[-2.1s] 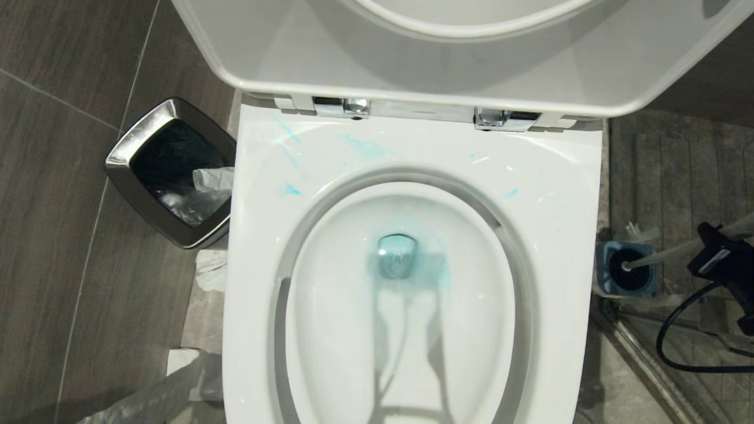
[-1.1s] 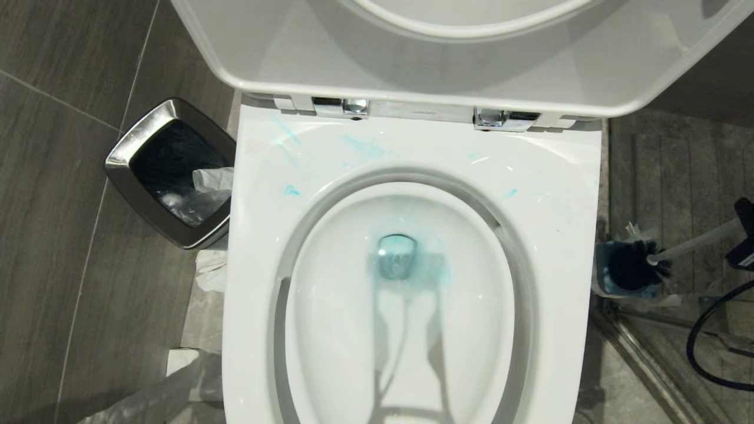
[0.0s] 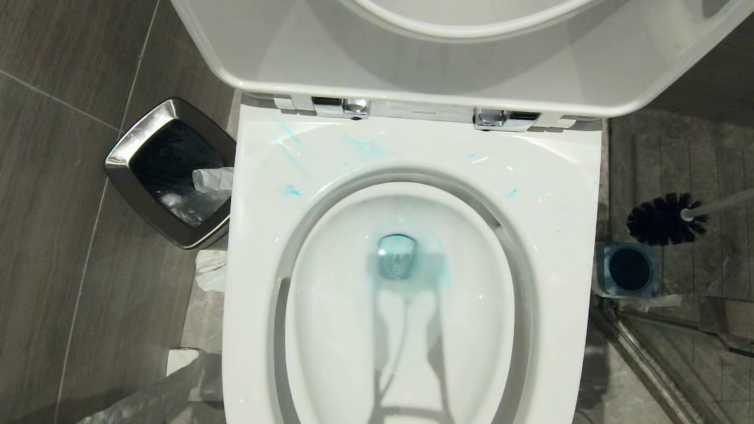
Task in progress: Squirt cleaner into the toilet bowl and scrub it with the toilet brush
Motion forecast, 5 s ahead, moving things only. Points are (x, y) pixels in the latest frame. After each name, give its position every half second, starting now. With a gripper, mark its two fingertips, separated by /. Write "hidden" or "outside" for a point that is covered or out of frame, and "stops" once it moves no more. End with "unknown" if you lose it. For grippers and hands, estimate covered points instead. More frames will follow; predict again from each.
toilet brush with white handle and dark bristles: (699, 213) (702, 203) (721, 211) (729, 200) (730, 203) (730, 211) (725, 227) (721, 233) (720, 234) (687, 211) (631, 181)
robot's right gripper: outside outside outside outside outside outside outside outside outside outside (686, 97)/(699, 100)

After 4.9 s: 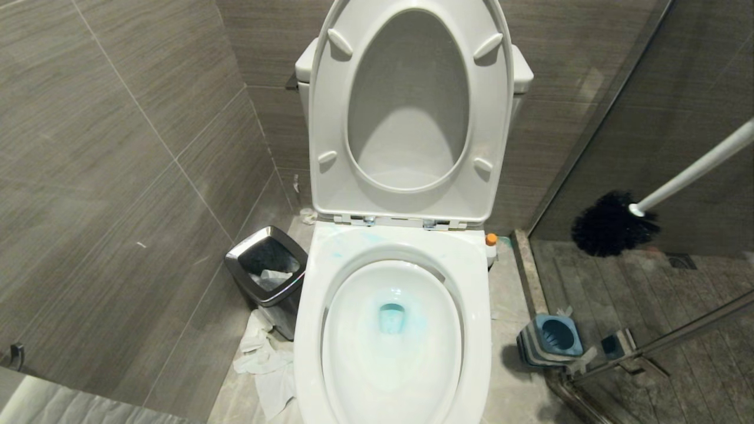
toilet brush with white handle and dark bristles: (663, 193) (542, 147) (442, 211) (396, 259) (393, 270) (406, 245) (393, 269) (390, 260) (390, 250) (388, 270) (392, 255)
robot's right gripper: outside (540, 116)/(552, 117) (436, 179)/(446, 179) (392, 235)/(400, 234) (392, 251)/(399, 251) (401, 221)/(410, 220) (387, 248)/(394, 247) (385, 240)/(393, 239) (381, 230)/(389, 229) (386, 247)/(393, 246) (391, 230)/(399, 229)

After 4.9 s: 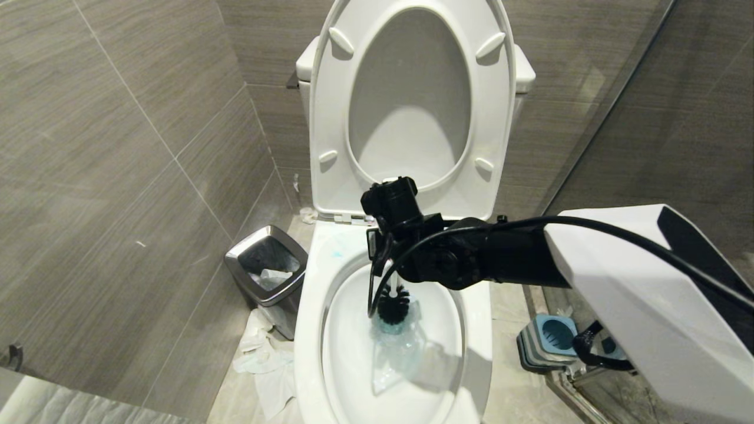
toilet brush with white handle and dark bristles: (391, 257) (395, 244) (393, 271) (391, 308) (411, 324) (420, 287) (399, 262) (378, 282) (391, 294) (419, 262) (400, 254)
robot's right gripper: (389, 233)/(397, 232) (394, 218)/(402, 217) (372, 224)/(380, 223) (351, 278)/(360, 275) (412, 308)/(421, 305) (426, 253)/(434, 252) (395, 231)/(403, 231) (360, 259)/(368, 257) (392, 285)/(401, 283) (414, 239)/(423, 238) (393, 235)/(401, 234)

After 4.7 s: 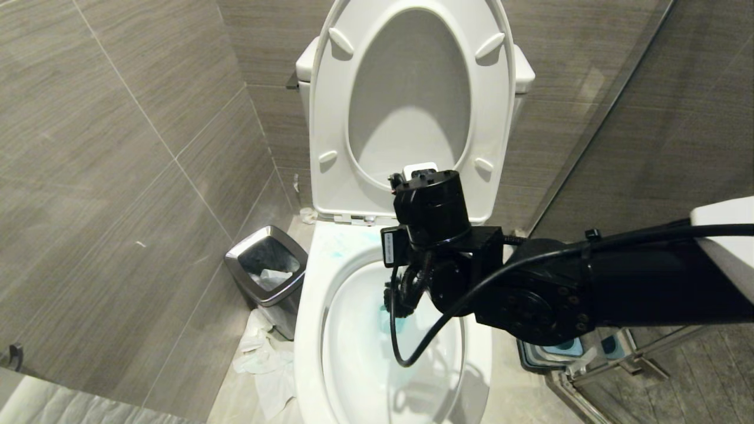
toilet brush with white handle and dark bristles: (409, 246) (396, 258) (388, 259) (391, 258) (388, 283) (395, 304) (378, 281) (390, 275) (413, 279) (397, 278) (389, 244)
robot's right gripper: (404, 227)/(413, 226) (390, 248)/(397, 247) (385, 236)/(393, 235) (383, 242)/(391, 241) (389, 262)/(397, 260) (396, 285)/(405, 284) (367, 260)/(375, 259) (385, 235)/(393, 234) (414, 247)/(422, 246) (391, 261)/(401, 260) (370, 219)/(379, 218)

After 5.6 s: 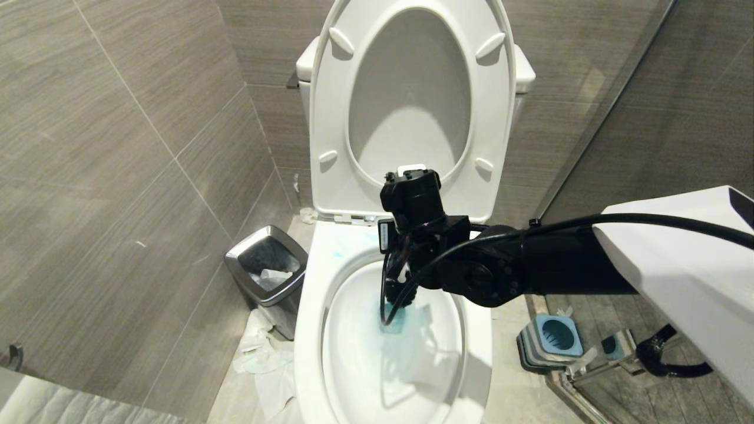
toilet brush with white handle and dark bristles: (405, 241) (399, 273) (405, 238) (399, 258) (403, 267) (416, 258) (404, 258) (393, 258) (389, 293) (427, 297) (432, 257)
robot's right gripper: (401, 221)/(409, 221) (396, 257)/(403, 256) (402, 218)/(410, 218) (395, 237)/(403, 237) (398, 243)/(406, 242) (413, 238)/(422, 237) (423, 241)/(431, 241) (401, 225)/(410, 225) (378, 276)/(387, 274) (432, 271)/(441, 270) (426, 226)/(434, 225)

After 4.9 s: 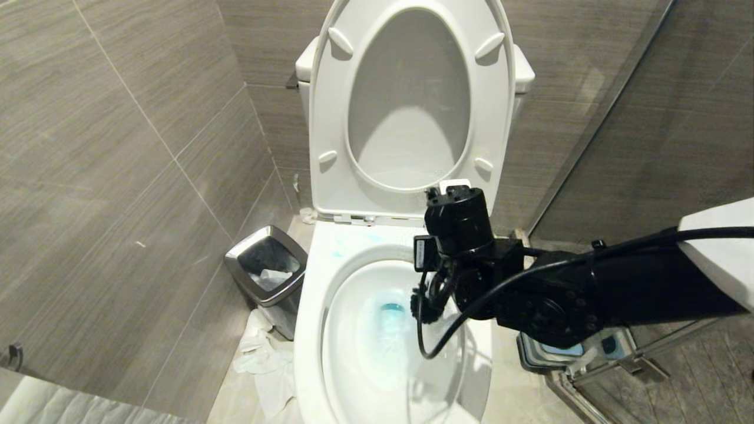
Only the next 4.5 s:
toilet brush with white handle and dark bristles: (438, 257) (413, 256) (388, 256) (388, 268) (392, 247) (397, 242) (402, 237) (431, 209) (453, 187) (466, 195)
robot's right gripper: (435, 236)/(443, 235) (387, 231)/(395, 230) (383, 235)/(392, 234) (389, 249)/(396, 248) (390, 227)/(398, 227) (387, 235)/(395, 234) (391, 227)/(399, 226) (426, 188)/(437, 187) (441, 166)/(453, 166) (454, 189)/(466, 187)

